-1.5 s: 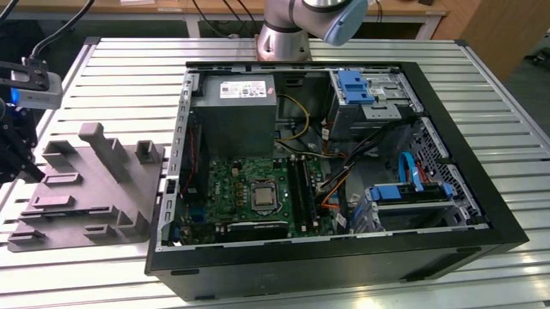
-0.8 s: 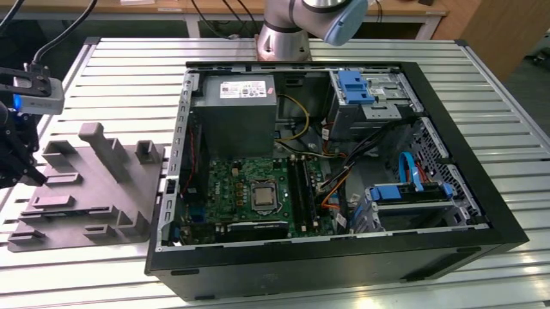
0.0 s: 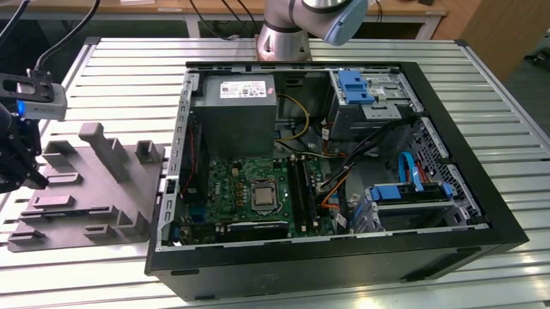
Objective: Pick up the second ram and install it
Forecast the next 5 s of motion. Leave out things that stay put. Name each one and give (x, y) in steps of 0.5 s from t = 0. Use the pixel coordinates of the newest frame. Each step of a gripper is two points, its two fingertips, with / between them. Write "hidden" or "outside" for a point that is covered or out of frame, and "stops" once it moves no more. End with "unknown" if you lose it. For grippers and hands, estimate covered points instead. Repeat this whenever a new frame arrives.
gripper: (45, 194)/(45, 194) (46, 197)/(46, 197) (47, 199)/(47, 199) (48, 202)/(48, 202) (51, 204)/(51, 204) (52, 205)/(52, 205) (53, 205)/(53, 206) (55, 207)/(55, 207) (56, 208)/(56, 208) stops

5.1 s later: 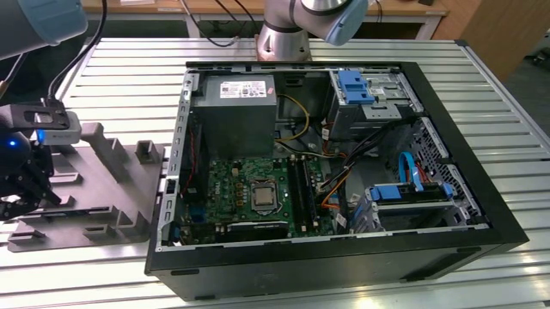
gripper: (58, 212)/(58, 212) (60, 214)/(60, 214) (61, 216)/(61, 216) (62, 216)/(62, 217) (62, 216)/(62, 217) (63, 215)/(62, 219) (65, 209)/(59, 224) (66, 207)/(59, 226) (66, 209)/(60, 227) stops

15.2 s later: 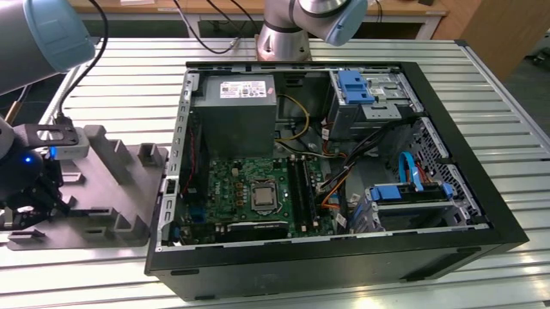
RAM stick: (66, 215) (66, 214) (66, 213) (66, 212) (66, 211) (66, 210) (65, 210) (65, 209) (62, 205) (56, 199) (50, 192)
gripper: (68, 219)/(68, 220) (69, 219)/(68, 220) (69, 218)/(69, 219) (69, 216)/(69, 217) (70, 216)/(69, 217) (69, 216)/(69, 217) (69, 216)/(68, 217) (67, 214)/(67, 215) (63, 210)/(62, 212) (56, 206)/(56, 207) (49, 200)/(49, 201)

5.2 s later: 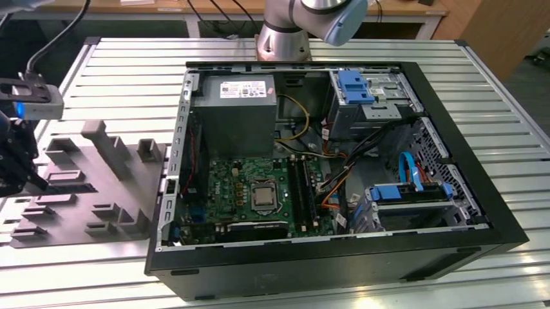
RAM stick: (47, 190) (41, 183) (33, 176) (24, 167) (15, 157) (9, 150) (4, 145) (2, 143) (0, 139) (0, 130) (0, 125)
gripper: (46, 197)/(46, 199) (37, 190)/(36, 191) (28, 183)/(27, 184) (18, 174)/(17, 176) (7, 166)/(6, 167) outside outside outside outside outside outside

